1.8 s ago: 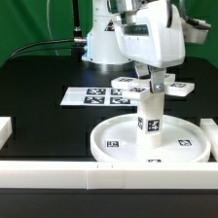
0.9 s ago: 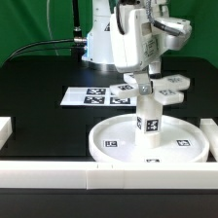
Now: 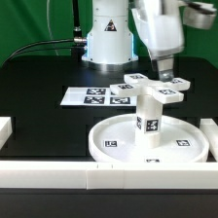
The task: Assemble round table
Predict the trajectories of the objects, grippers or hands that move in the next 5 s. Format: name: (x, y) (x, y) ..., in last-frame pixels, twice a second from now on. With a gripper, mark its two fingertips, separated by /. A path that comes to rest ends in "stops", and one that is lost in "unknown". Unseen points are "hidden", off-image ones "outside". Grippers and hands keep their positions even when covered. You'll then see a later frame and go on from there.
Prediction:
gripper: (159, 71)/(167, 79) (156, 71)/(187, 77) (149, 76)/(190, 76) (146, 78)/(188, 73) (145, 82)/(177, 73) (143, 83)/(164, 73) (145, 86)/(159, 75) (142, 90)/(155, 78) (139, 94)/(154, 82) (142, 92)/(152, 83) (138, 91)/(157, 84)

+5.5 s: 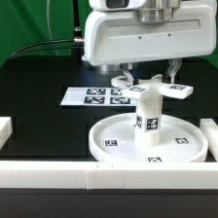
gripper: (137, 89)/(164, 86) (138, 88)/(166, 88) (141, 86)/(165, 89) (143, 86)/(161, 90) (149, 85)/(155, 91) (153, 85)/(152, 91) (158, 71)/(163, 79) (153, 74)/(180, 79) (149, 77)/(187, 78) (144, 80)/(187, 76) (143, 82)/(182, 75)

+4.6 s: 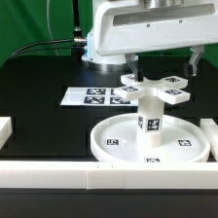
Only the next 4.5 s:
white cross-shaped table base: (153, 88) (153, 88) (153, 88) (153, 88) (153, 88) (151, 87) (150, 87) (150, 87) (147, 87) (146, 87)
white cylindrical table leg: (150, 119) (150, 119) (150, 119) (150, 119) (150, 119) (149, 118) (149, 117) (148, 117) (145, 117) (145, 117)
white round tabletop: (150, 141) (150, 141) (150, 141) (150, 141) (150, 141) (150, 141) (149, 140) (149, 140) (146, 140) (145, 140)
gripper: (144, 80)/(186, 76) (143, 82)/(179, 75) (148, 84)/(168, 74) (147, 85)/(152, 74) (146, 88)/(147, 77) (150, 89)/(153, 78) (148, 95)/(153, 82) (148, 92)/(151, 84) (139, 92)/(152, 84) (134, 90)/(158, 86)

